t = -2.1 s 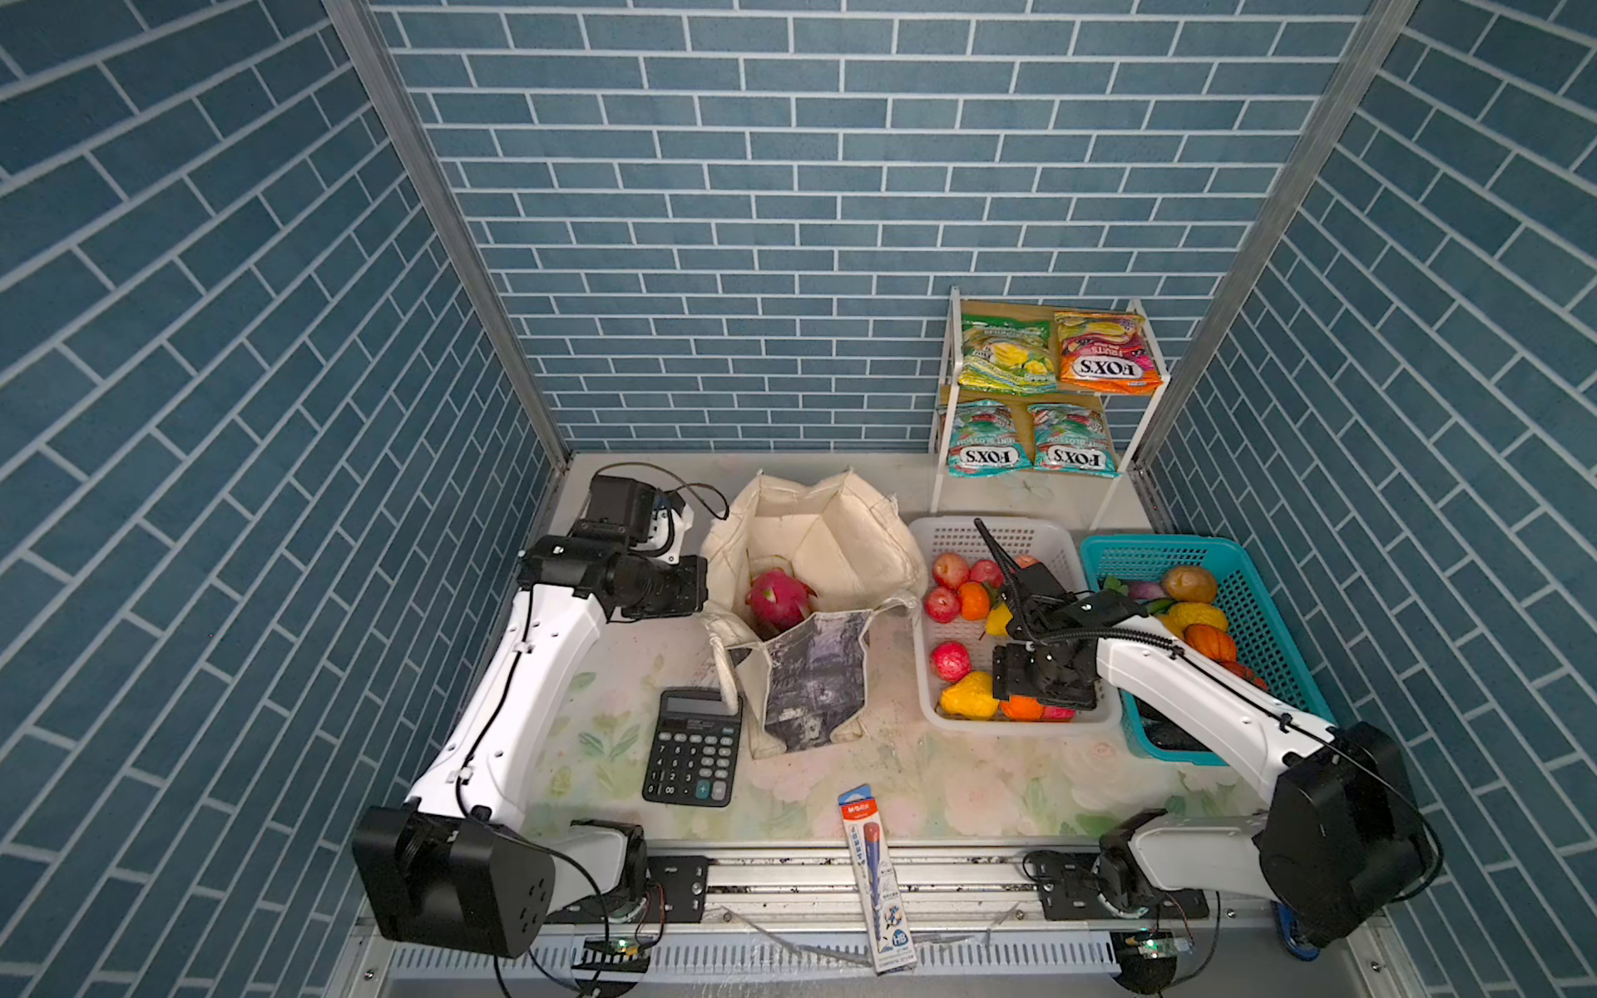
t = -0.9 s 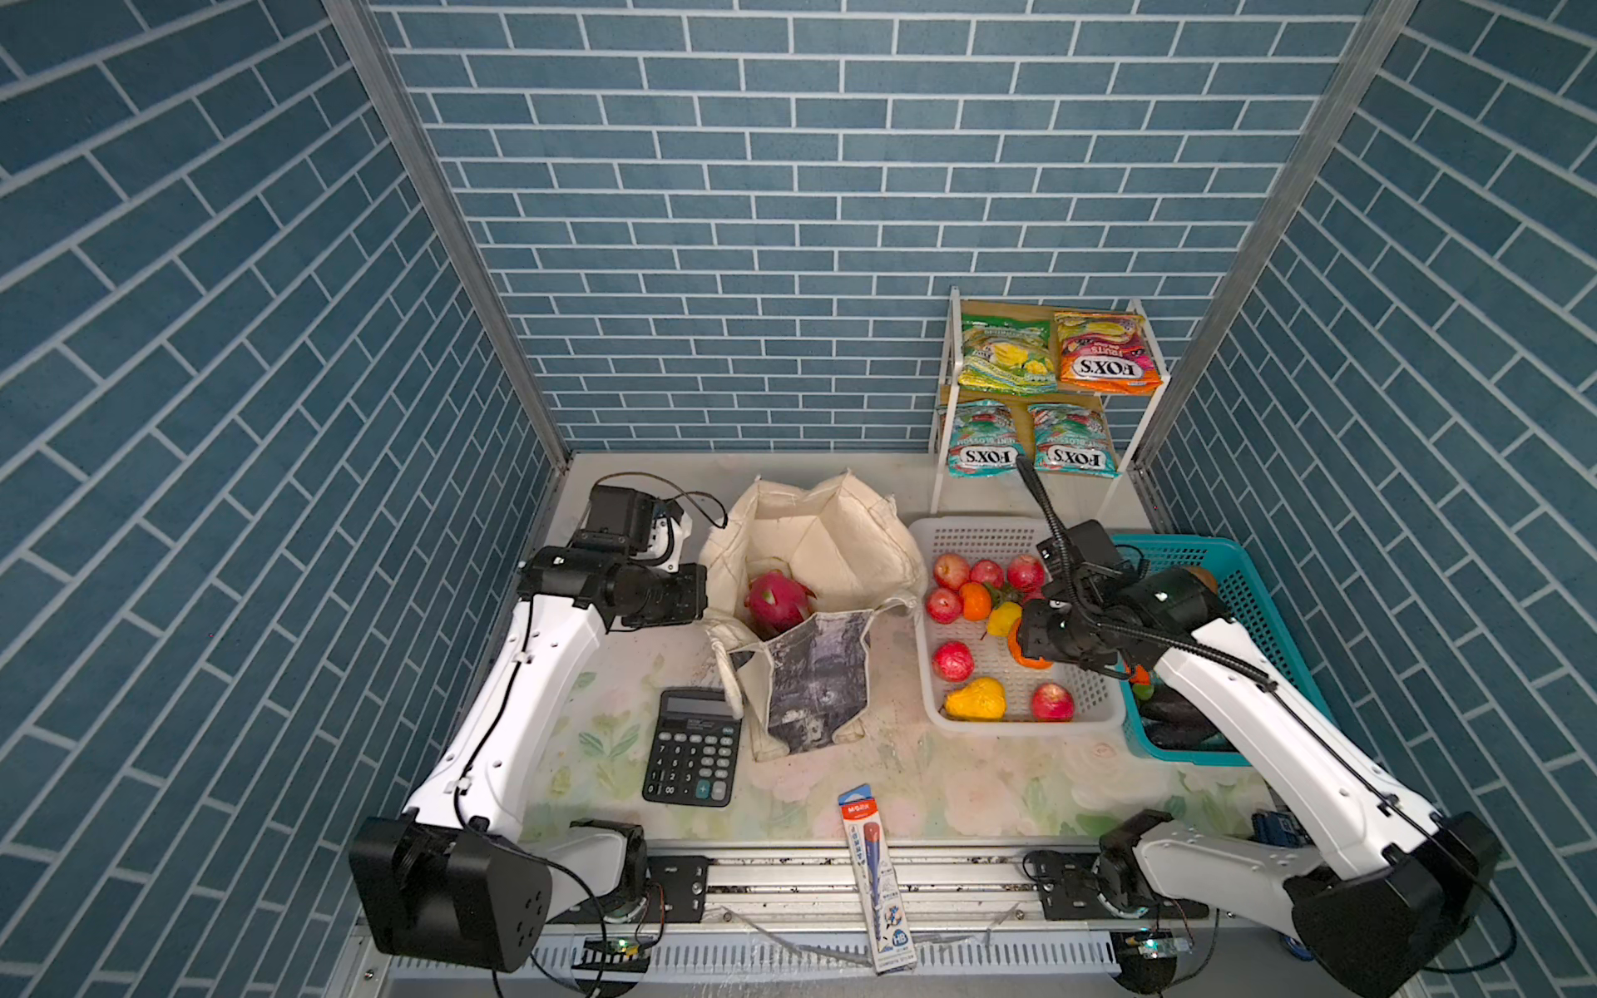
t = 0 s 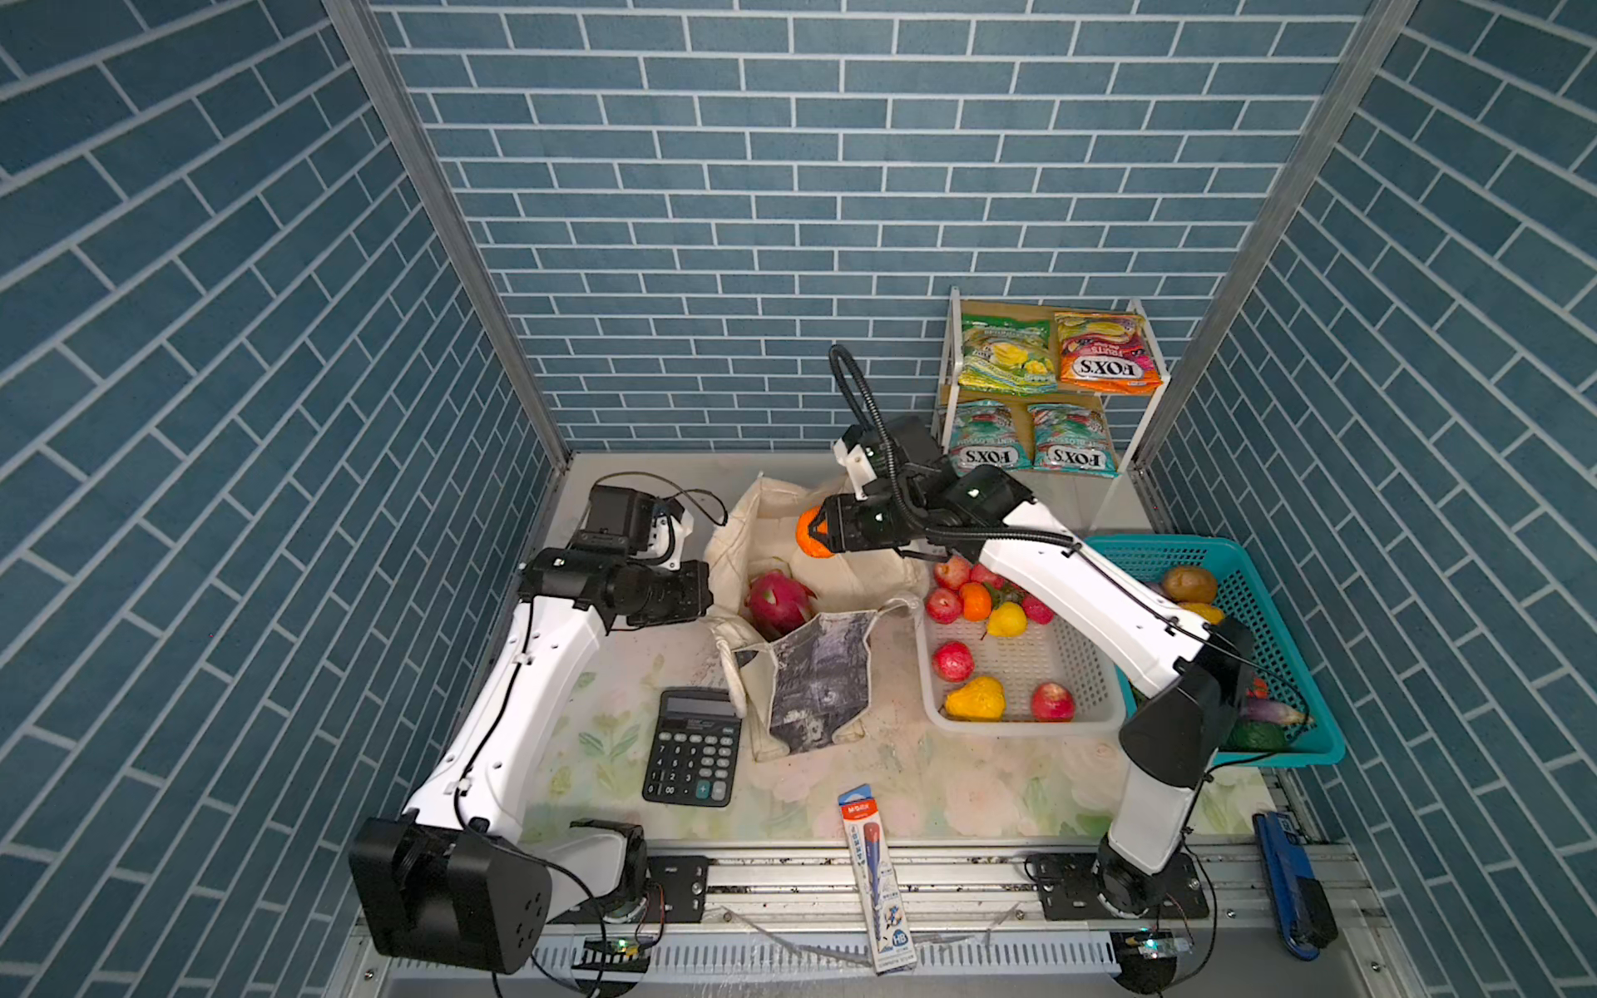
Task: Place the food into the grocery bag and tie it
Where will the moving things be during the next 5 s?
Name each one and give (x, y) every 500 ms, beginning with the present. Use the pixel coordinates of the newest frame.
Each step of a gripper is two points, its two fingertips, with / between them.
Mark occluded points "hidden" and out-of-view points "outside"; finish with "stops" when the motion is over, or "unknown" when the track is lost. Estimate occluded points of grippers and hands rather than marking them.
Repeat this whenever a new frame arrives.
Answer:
orange fruit: (821, 531) (798, 586) (798, 606) (808, 616) hidden hidden hidden hidden hidden hidden hidden
right gripper: (811, 536)/(829, 509) (791, 589)/(806, 566) (782, 603)/(803, 582) (802, 581)/(817, 550) (880, 543)/(872, 499) (978, 593)/(972, 552) (982, 630)/(987, 593) (951, 644)/(975, 637) (941, 652)/(972, 656) (943, 658)/(975, 663) (952, 650)/(984, 653)

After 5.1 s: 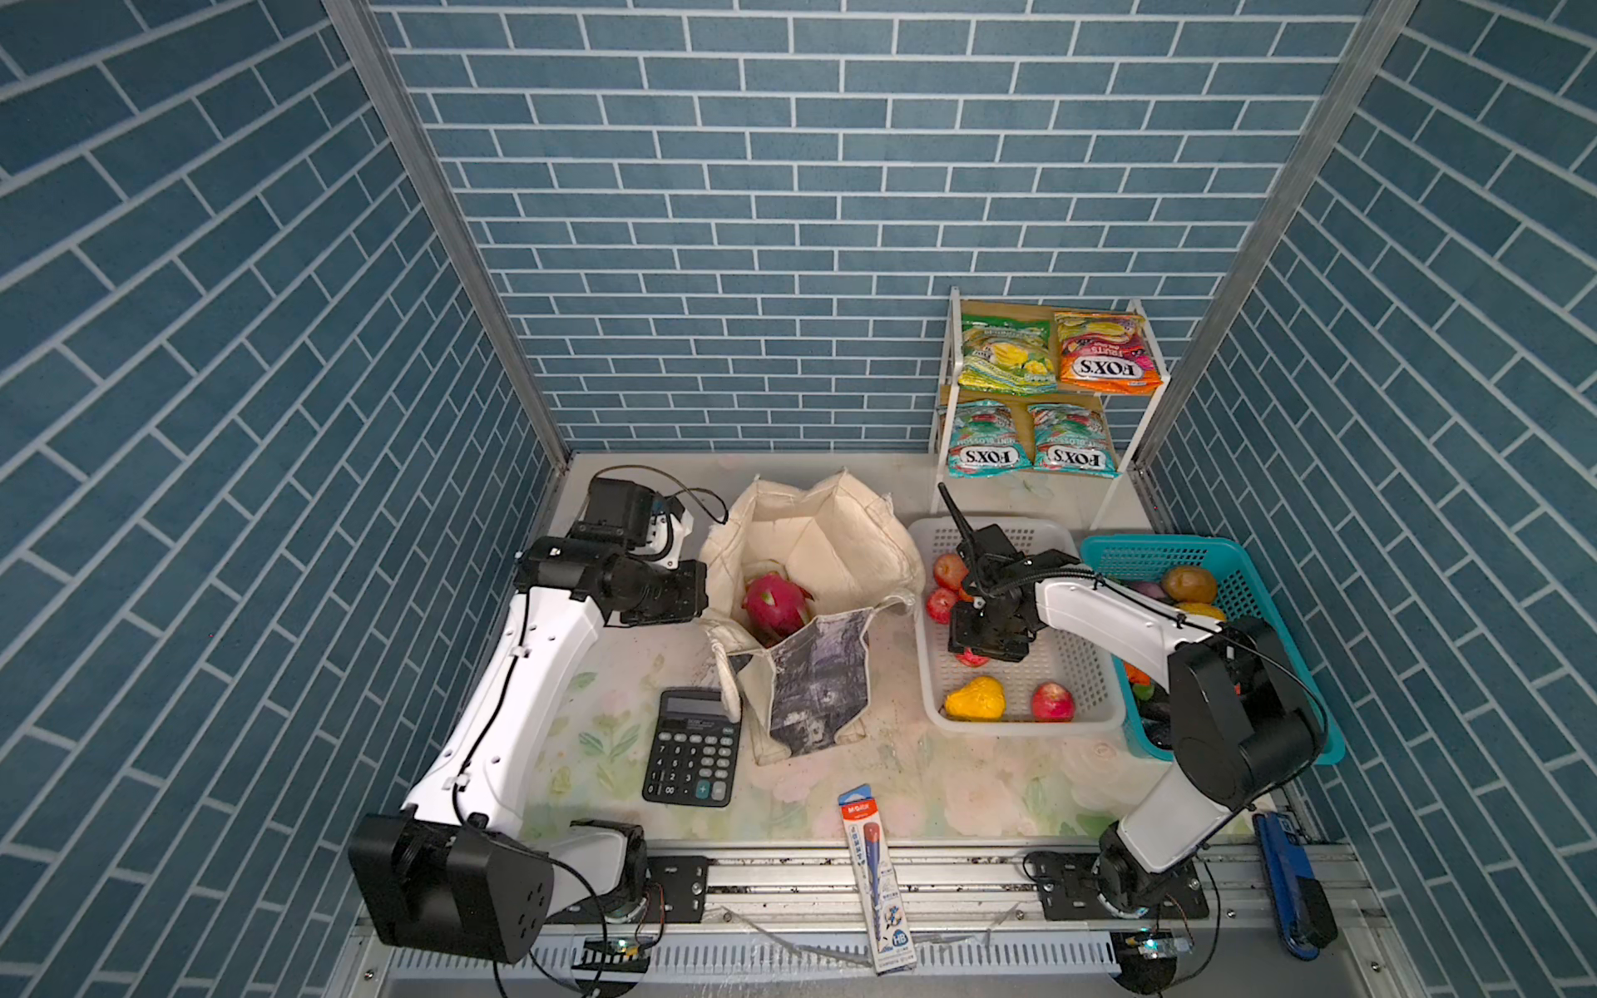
red apple: (973, 649) (998, 529) (923, 547) (848, 565) (803, 576) hidden hidden hidden hidden hidden hidden
right gripper: (953, 649)/(986, 651) (988, 546)/(998, 514) (911, 560)/(926, 534) (835, 573)/(854, 554) (811, 569)/(826, 546) (867, 540)/(863, 497) (972, 590)/(961, 548) (1069, 613)/(1078, 596) (1158, 626)/(1190, 636) (1193, 657)/(1218, 675) (1204, 678)/(1225, 701)

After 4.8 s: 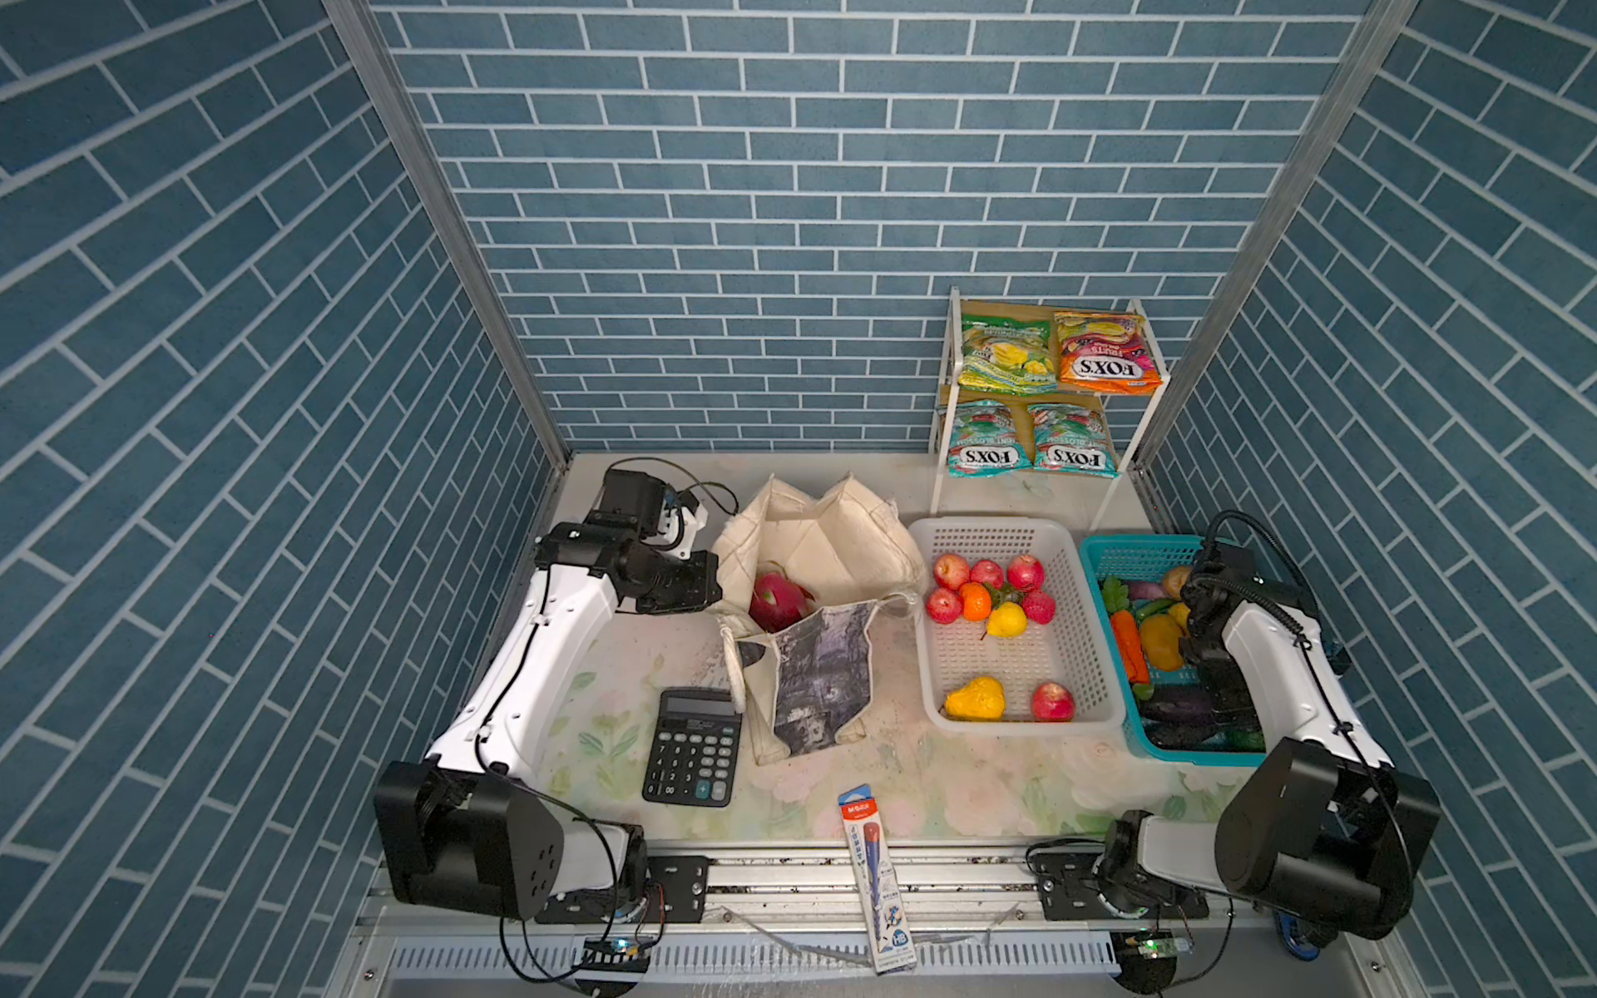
purple eggplant: (1220, 706) (1220, 706) (1220, 705) (1213, 689) (1178, 616) (1142, 543) (1045, 532) (932, 536) (819, 541) (794, 556) (814, 589)
right gripper: (1200, 674)/(1225, 696) (1210, 684)/(1225, 709) (1209, 686)/(1222, 713) (1202, 677)/(1214, 699) (1177, 618)/(1185, 614) (1151, 558)/(1156, 529) (1051, 549)/(1061, 521) (933, 552)/(948, 532) (815, 556)/(836, 544) (789, 576)/(811, 561) (814, 579)/(841, 581)

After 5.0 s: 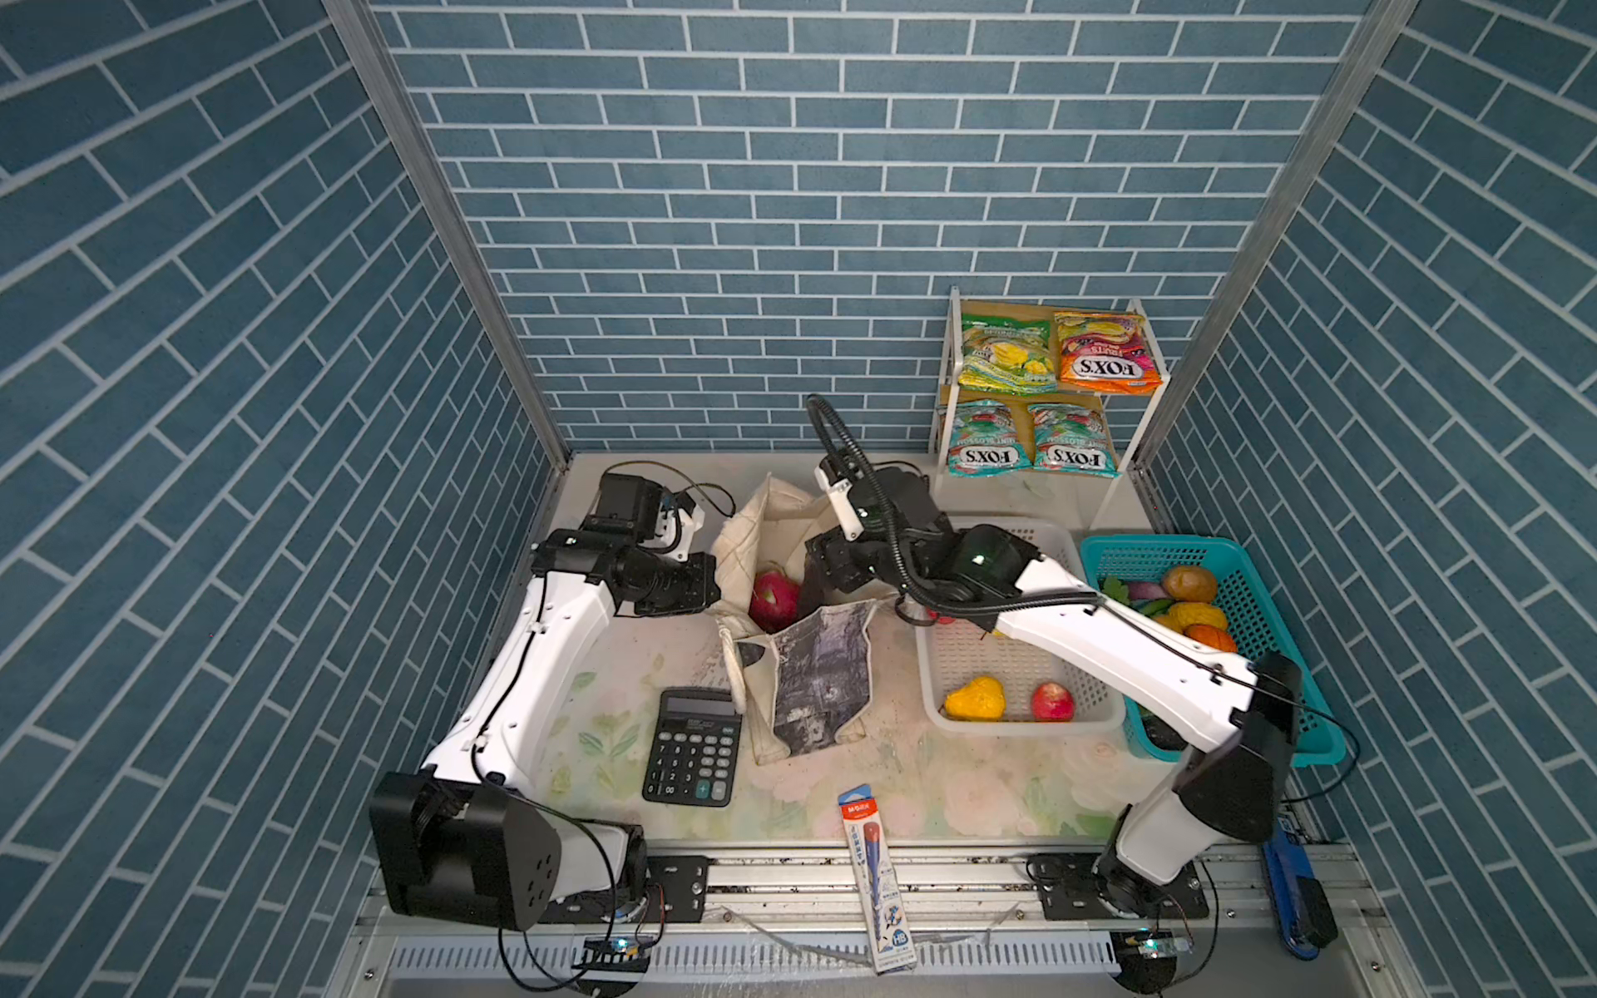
red tomato: hidden hidden (1230, 689) (1230, 689) (1230, 689) (1230, 689) hidden hidden (1218, 671) (1163, 596) (1008, 532)
right gripper: (814, 579)/(841, 581) (1018, 564)/(1013, 516) (1078, 596)/(1081, 559) (1140, 619)/(1175, 624) (1165, 644)/(1208, 646) (1170, 662)/(1222, 664) (1192, 684)/(1241, 684) (1200, 689)/(1243, 684) (1190, 664)/(1235, 669) (1138, 609)/(1180, 611) (996, 559)/(1014, 519)

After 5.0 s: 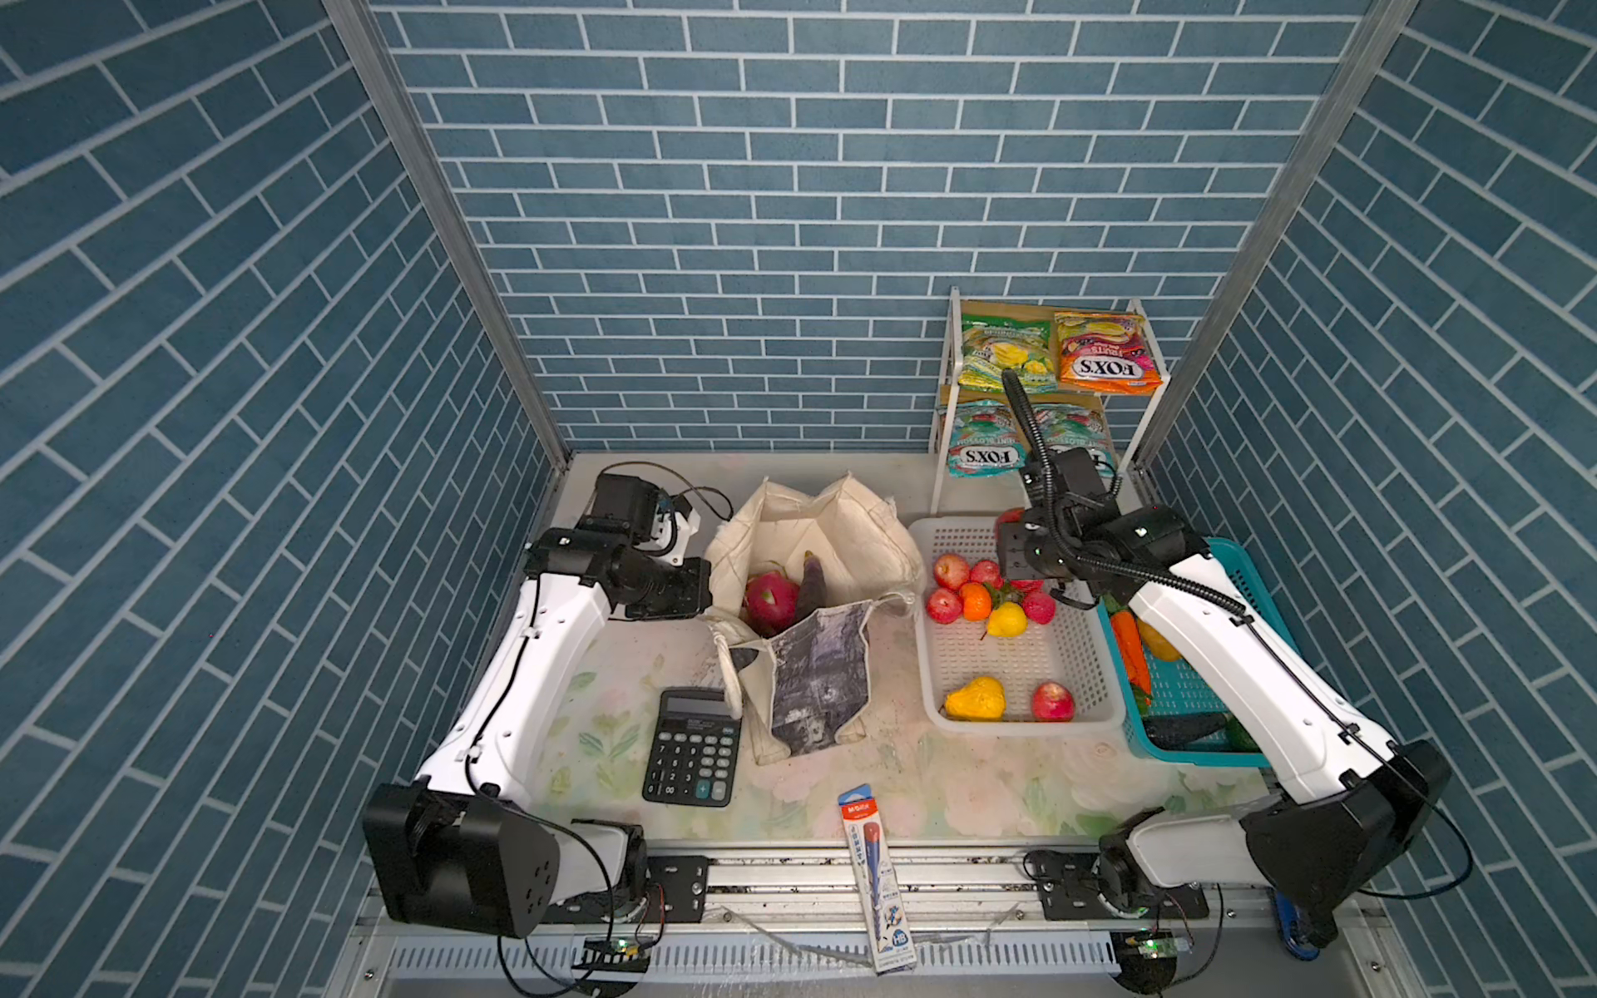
red tomato: (1018, 531) (870, 533) (809, 549) (785, 554) (793, 559) stops
right gripper: (1006, 559)/(1023, 519) (866, 559)/(883, 521) (807, 572)/(824, 536) (791, 584)/(810, 543) (907, 583)/(905, 535) (1083, 588)/(1087, 545) (1132, 599)/(1162, 600) (1166, 611)/(1211, 646) (1189, 625)/(1229, 667) stops

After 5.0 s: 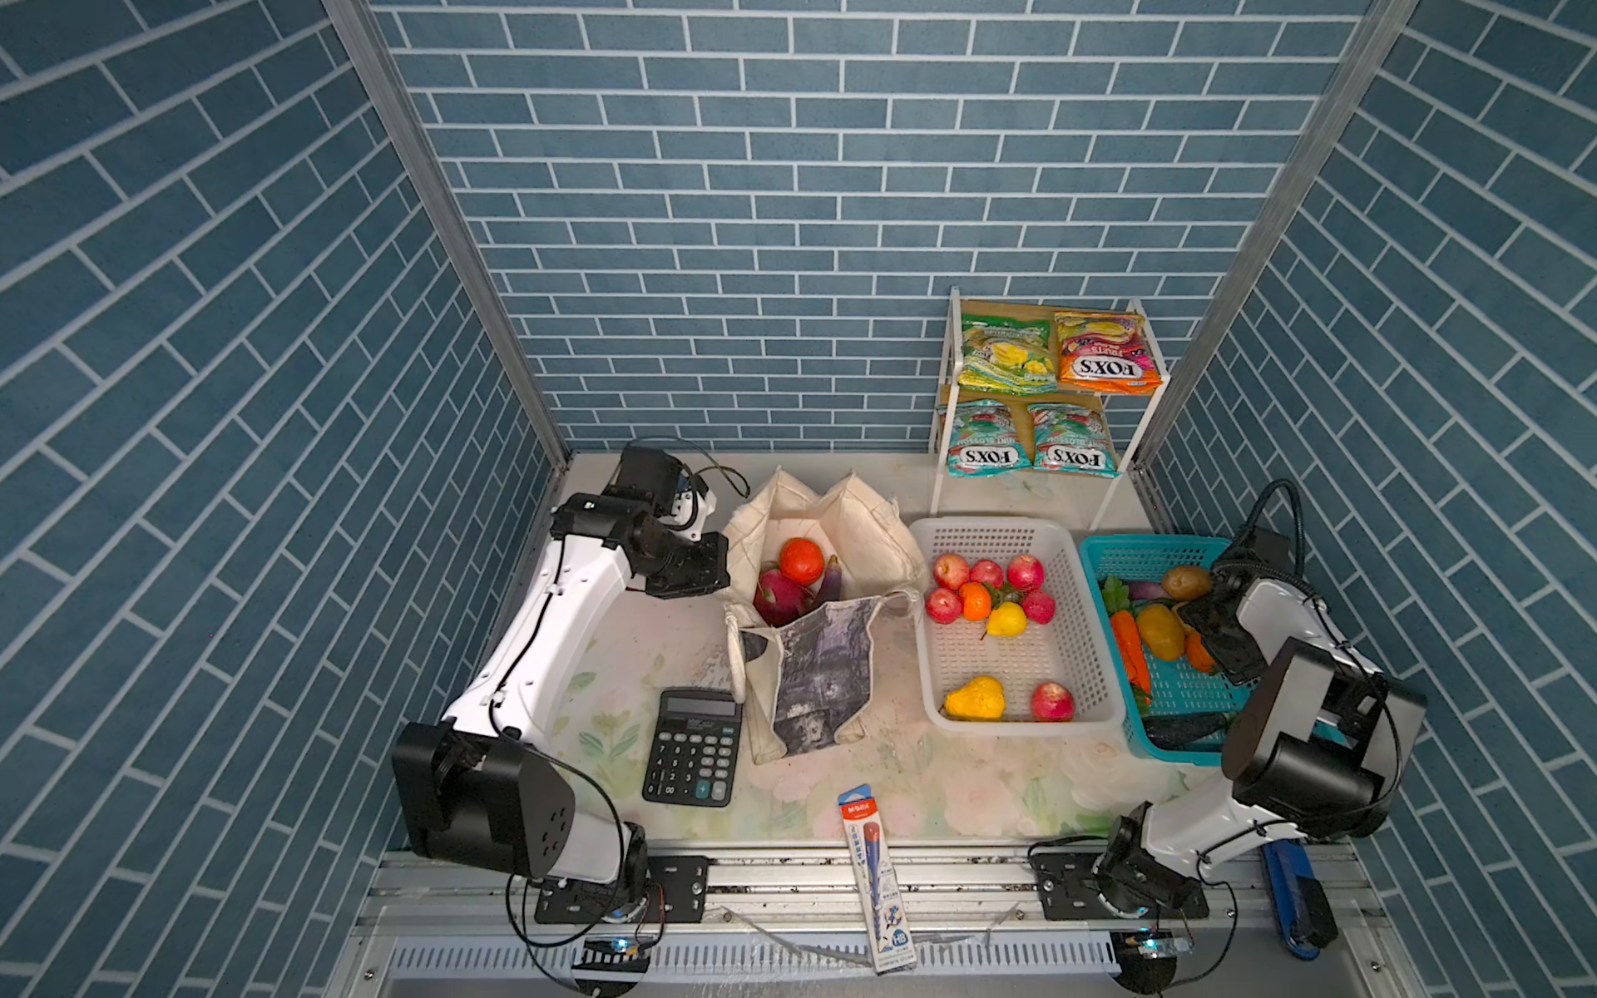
small orange pumpkin: (1210, 651) (1210, 651) (1210, 651) (1187, 607) (1123, 556) (924, 527) (811, 538) (790, 577) (789, 594) stops
right gripper: (1193, 629)/(1228, 674) (1194, 629)/(1224, 672) (1195, 629)/(1220, 671) (1178, 590)/(1199, 629) (1119, 542)/(1133, 579) (926, 509)/(922, 541) (817, 518)/(804, 547) (799, 553)/(781, 582) (802, 532)/(792, 574) (901, 484)/(913, 534) (997, 541)/(997, 589)

